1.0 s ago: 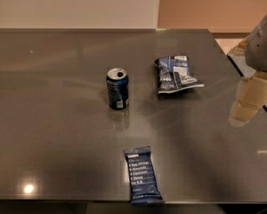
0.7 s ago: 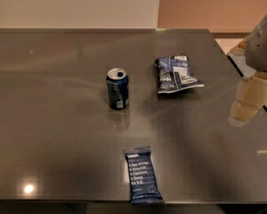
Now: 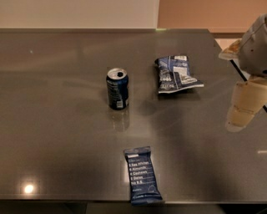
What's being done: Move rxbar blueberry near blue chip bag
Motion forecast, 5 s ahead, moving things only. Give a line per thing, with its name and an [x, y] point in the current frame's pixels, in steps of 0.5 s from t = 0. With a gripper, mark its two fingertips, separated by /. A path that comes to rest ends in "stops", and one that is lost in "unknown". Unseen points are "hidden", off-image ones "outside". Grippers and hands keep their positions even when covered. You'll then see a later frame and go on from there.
dark blue RXBAR snack bar: [142, 176] [142, 176] [142, 176] [142, 176] [142, 176] [142, 176] [142, 176] [142, 175] [142, 175] [141, 162] [143, 135]
robot gripper: [219, 56]/[232, 130] [174, 71]/[211, 149] [139, 91]/[198, 164] [131, 110]/[198, 169] [123, 130]/[197, 174] [115, 147]/[194, 180] [112, 158]/[183, 182] [114, 167]/[170, 182] [124, 173]/[156, 181] [128, 162]/[152, 171] [131, 132]/[152, 145]

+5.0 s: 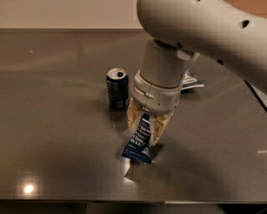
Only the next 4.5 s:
dark blue RXBAR snack bar: [143, 135] [154, 104] [169, 79] [183, 78] [191, 80] [194, 83] [194, 85] [194, 85] [193, 86] [195, 102]
robot gripper: [131, 132]/[152, 145] [144, 100]/[159, 113] [162, 73]/[172, 87] [177, 70]/[185, 84] [186, 71]/[192, 86] [189, 74]/[195, 89] [191, 76]/[196, 90] [190, 73]/[195, 88] [190, 70]/[195, 86] [187, 57]/[201, 97]

